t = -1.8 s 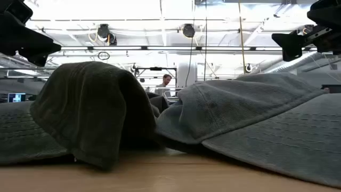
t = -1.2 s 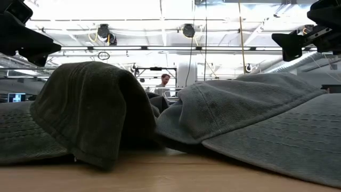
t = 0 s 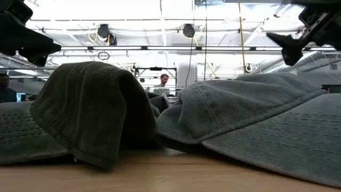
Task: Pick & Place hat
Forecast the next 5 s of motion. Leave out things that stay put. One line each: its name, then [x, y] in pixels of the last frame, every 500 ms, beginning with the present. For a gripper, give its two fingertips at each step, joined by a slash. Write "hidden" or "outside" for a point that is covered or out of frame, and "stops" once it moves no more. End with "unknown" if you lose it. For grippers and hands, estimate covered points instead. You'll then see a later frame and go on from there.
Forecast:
gray baseball cap: hidden hidden hidden hidden hidden hidden hidden [224, 82] [215, 70] [199, 49] [184, 29]
dark olive baseball cap: [77, 117] [77, 117] [77, 117] [77, 117] [77, 117] [77, 117] [76, 117] [72, 117] [70, 117] stops
robot's right gripper: [287, 18]/[267, 46] [258, 33]/[252, 50] [242, 43]/[245, 51] [271, 91]/[266, 88] [265, 96]/[265, 94] [271, 112]/[271, 108] [274, 113]/[274, 112] [248, 81]/[248, 81] [212, 39]/[212, 39] [184, 16]/[184, 16] [193, 25]/[193, 25]

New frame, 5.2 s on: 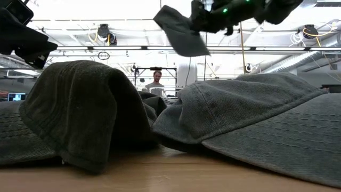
gray baseball cap: [181, 33] [169, 54] [168, 72] [164, 83] [162, 90] [162, 92] [163, 94] [164, 95] [165, 96] [165, 96] [161, 95]
robot's right gripper: [189, 28]/[189, 28] [179, 52]/[179, 52] [179, 66]/[179, 66] [176, 73]/[177, 73] [173, 68]/[180, 69] [167, 61]/[172, 61] [166, 79]/[166, 79] [166, 94]/[166, 94] [174, 78]/[174, 78] [211, 103]/[211, 103] [198, 99]/[198, 99]

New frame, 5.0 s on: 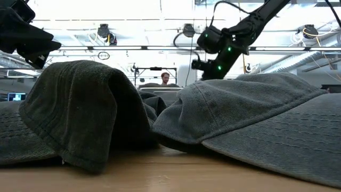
clear plastic bin: [161, 102] [159, 102] [159, 102] [159, 102] [161, 102] [163, 102] [163, 102] [163, 102] [164, 102] [167, 102] [170, 102]
robot's right gripper: [198, 99]/[198, 99] [189, 91]/[189, 91] [177, 74]/[177, 74] [166, 83]/[166, 83] [172, 109]/[172, 109] [177, 114]/[177, 114] [166, 83]/[166, 83] [176, 113]/[176, 113] [164, 77]/[164, 77] [166, 112]/[166, 112] [161, 90]/[161, 90]

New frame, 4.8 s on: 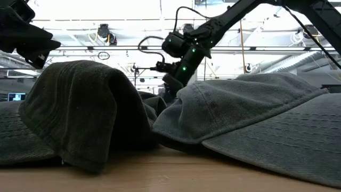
clear plastic bin: [168, 102] [173, 102] stops
robot's right gripper: [164, 105]/[164, 105] [168, 102]/[168, 102] [171, 109]/[171, 109] [170, 107]/[170, 107] [182, 76]/[182, 76] [248, 39]/[244, 46] [328, 74]/[311, 84] [330, 111]/[312, 112] [300, 111]/[300, 111] [241, 34]/[241, 34] [212, 12]/[212, 12]

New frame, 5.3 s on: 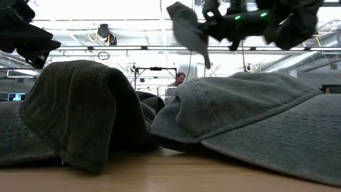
gray baseball cap: [189, 31] [172, 66] [170, 75] [169, 83] [168, 89] [168, 93] [168, 94] [167, 95] [167, 96] [168, 98] [168, 98]
robot's right gripper: [197, 28]/[197, 28] [181, 61]/[181, 61] [184, 70]/[184, 70] [184, 76]/[185, 76] [180, 71]/[188, 71] [170, 41]/[176, 38] [158, 77]/[158, 77] [166, 88]/[166, 88] [159, 68]/[159, 68] [161, 98]/[161, 98] [168, 102]/[168, 102]

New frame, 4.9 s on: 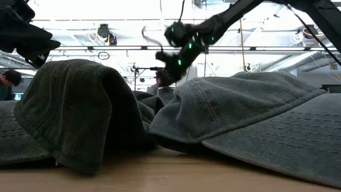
clear plastic bin: [175, 102] [178, 102] [178, 102] [178, 102] [170, 102] [165, 102] [163, 102] stops
robot's right gripper: [161, 93]/[161, 93] [167, 110]/[167, 110] [171, 85]/[171, 85] [226, 97]/[226, 97] [209, 103]/[209, 103] [198, 100]/[198, 100] [203, 108]/[203, 108] [188, 104]/[188, 104] [186, 69]/[186, 69] [227, 27]/[214, 40] [260, 57]/[230, 73]

